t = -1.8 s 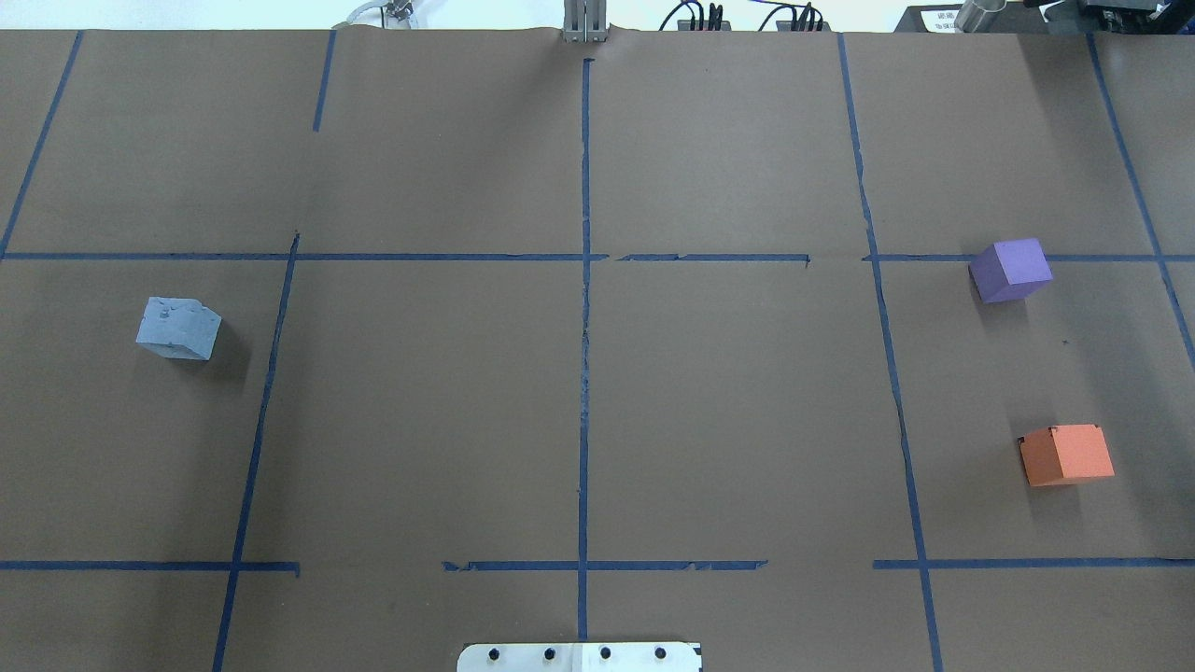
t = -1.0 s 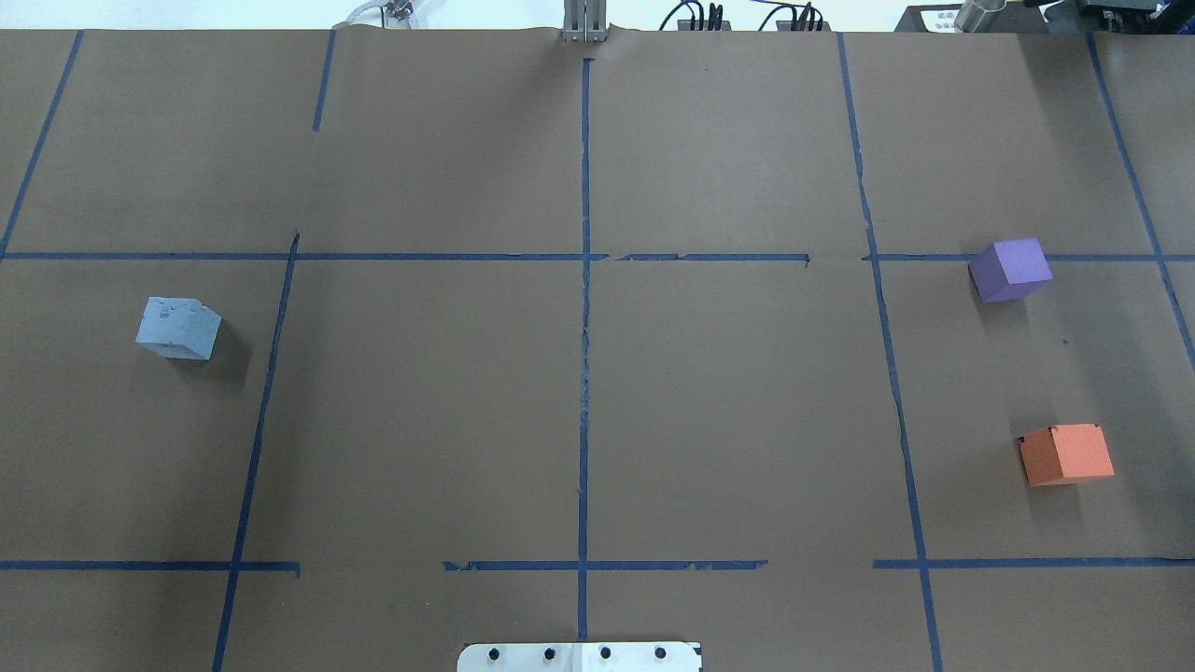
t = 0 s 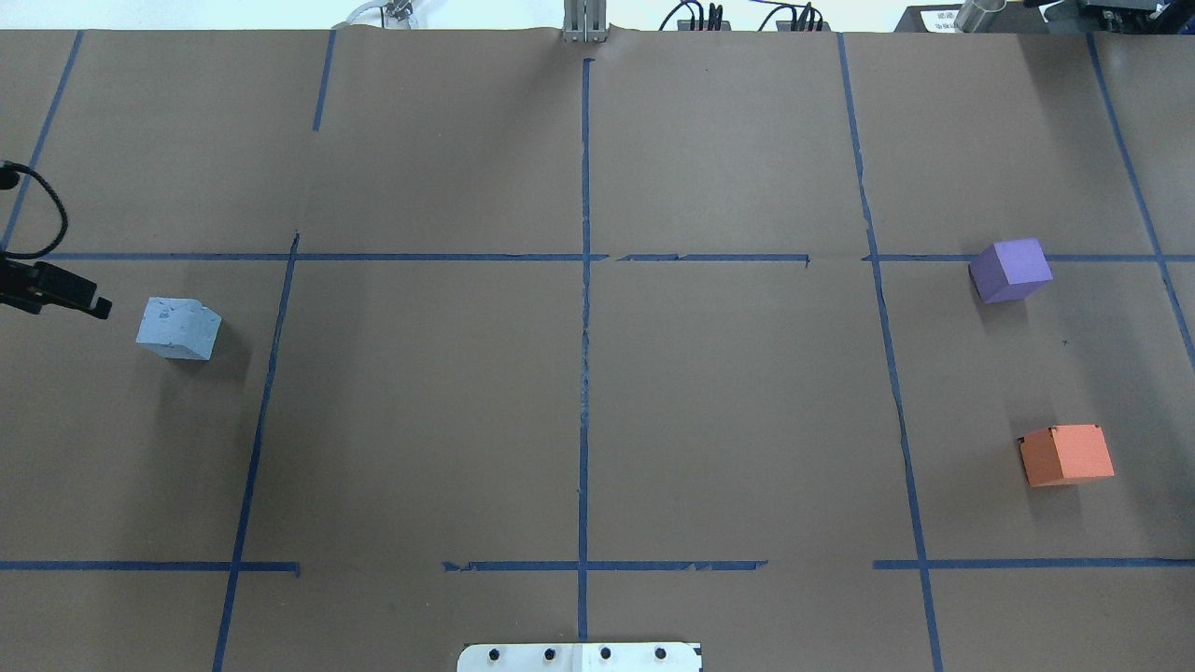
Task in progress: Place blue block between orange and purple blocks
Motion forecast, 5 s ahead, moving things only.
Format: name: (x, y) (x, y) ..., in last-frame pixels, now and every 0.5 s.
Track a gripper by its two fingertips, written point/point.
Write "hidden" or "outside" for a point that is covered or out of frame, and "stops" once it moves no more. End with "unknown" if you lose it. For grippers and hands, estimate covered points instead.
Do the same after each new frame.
light blue block: (177, 329) (177, 329) (180, 329) (199, 319) (373, 322) (531, 334) (579, 353) stops
robot's left gripper: (42, 308)/(105, 313) (128, 325)/(193, 326) (144, 336)/(211, 339) (186, 325)/(228, 328) (347, 308)/(390, 308) (523, 343)/(565, 339) (551, 362)/(605, 355) (470, 294)/(543, 289) (243, 250)/(323, 261) (69, 245)/(153, 262) (48, 244)/(133, 257)
robot's right gripper: outside outside outside outside outside outside outside outside (1130, 242)/outside (893, 239)/(968, 231) (661, 303)/(737, 298)

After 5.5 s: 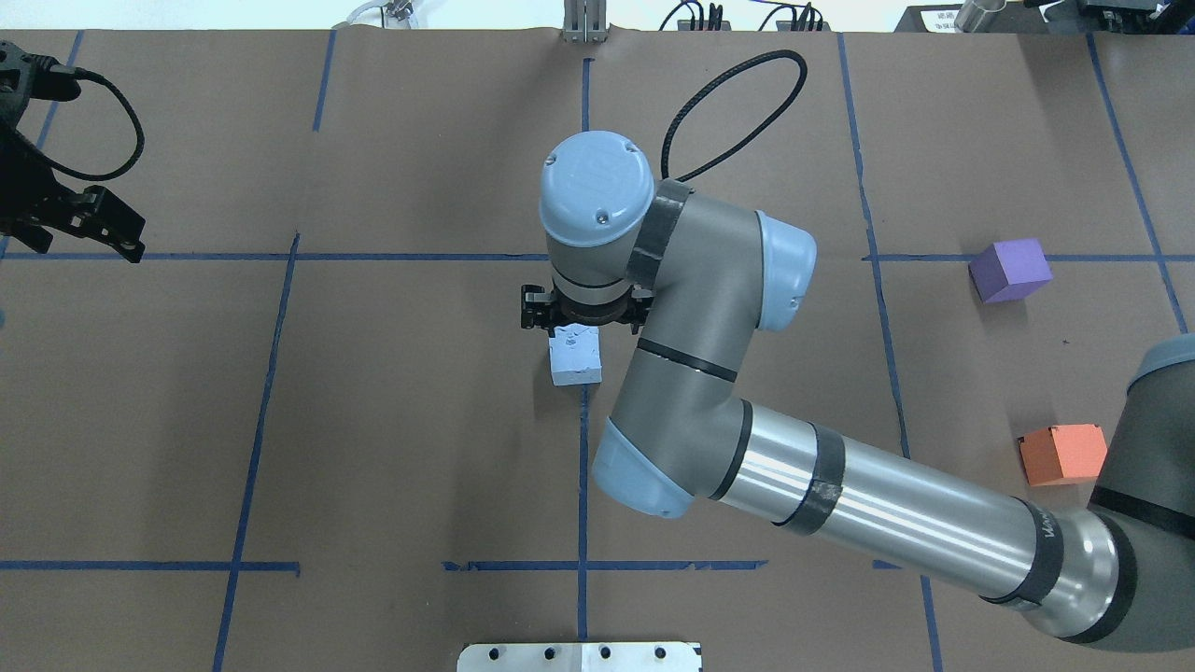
light blue block: (575, 353) (575, 353) (577, 352) (639, 326) (845, 296) (1001, 315) (1038, 349) stops
robot's left gripper: (50, 246)/(136, 256) (50, 247)/(137, 256) (50, 247)/(137, 256) (50, 247)/(137, 256) (52, 249)/(139, 257) (55, 251)/(142, 258) (57, 249)/(144, 256) (50, 249)/(136, 259) outside outside outside
robot's right gripper: (555, 328)/(630, 325) (536, 345)/(606, 340) (544, 360)/(608, 354) (615, 323)/(659, 323) (807, 293)/(851, 288) (978, 317)/(1022, 312) (1027, 342)/(1077, 338) (1052, 314)/(1123, 308) outside outside outside

